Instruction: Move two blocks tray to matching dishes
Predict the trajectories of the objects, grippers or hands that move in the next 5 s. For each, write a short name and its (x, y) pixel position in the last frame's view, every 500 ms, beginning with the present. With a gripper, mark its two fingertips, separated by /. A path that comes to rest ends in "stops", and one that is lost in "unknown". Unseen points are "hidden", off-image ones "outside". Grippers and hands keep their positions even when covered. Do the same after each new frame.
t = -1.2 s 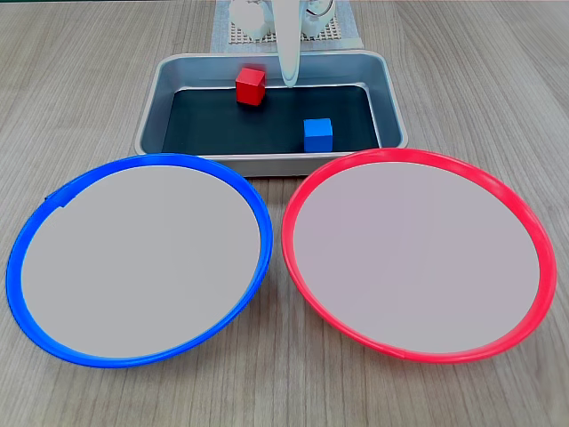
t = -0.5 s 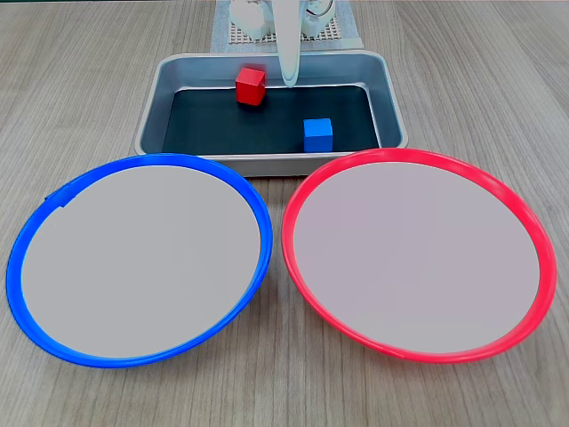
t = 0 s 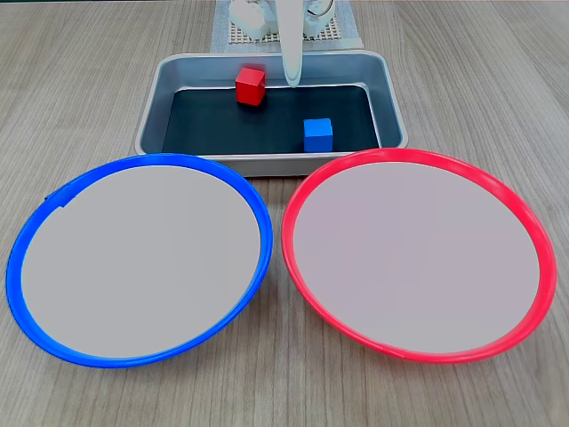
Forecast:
red cube: (251, 86) (251, 86) (249, 86) (243, 87) (238, 87) (263, 112) (333, 173) (403, 235) (431, 260) stops
blue cube: (318, 135) (318, 135) (318, 135) (318, 135) (318, 135) (318, 135) (318, 135) (318, 135) (318, 135) (314, 136) (295, 101)
white robot gripper: (293, 85)/(293, 79) (260, 91)/(277, 90) (237, 94)/(265, 96) (230, 94)/(260, 97) (222, 94)/(255, 98) (235, 103)/(266, 106) (278, 125)/(304, 125) (321, 148)/(341, 145) (307, 137)/(347, 136) (281, 127)/(333, 128) (276, 104)/(316, 108)

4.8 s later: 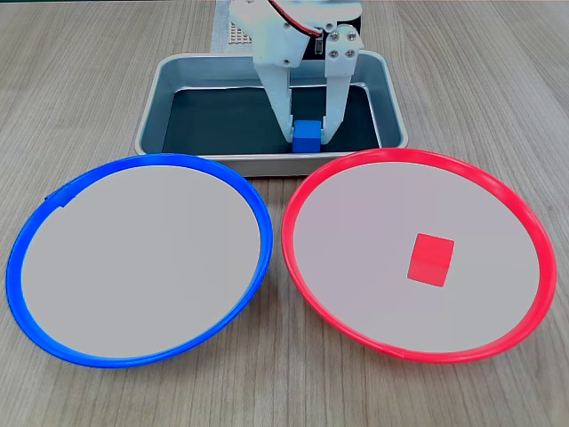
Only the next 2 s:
blue cube: (307, 137) (277, 48) (199, 187) (164, 298) (164, 298)
white robot gripper: (290, 141)/(325, 142) (254, 50)/(302, 57) (176, 177)/(212, 173) (134, 164)/(137, 163) (229, 107)/(230, 102)

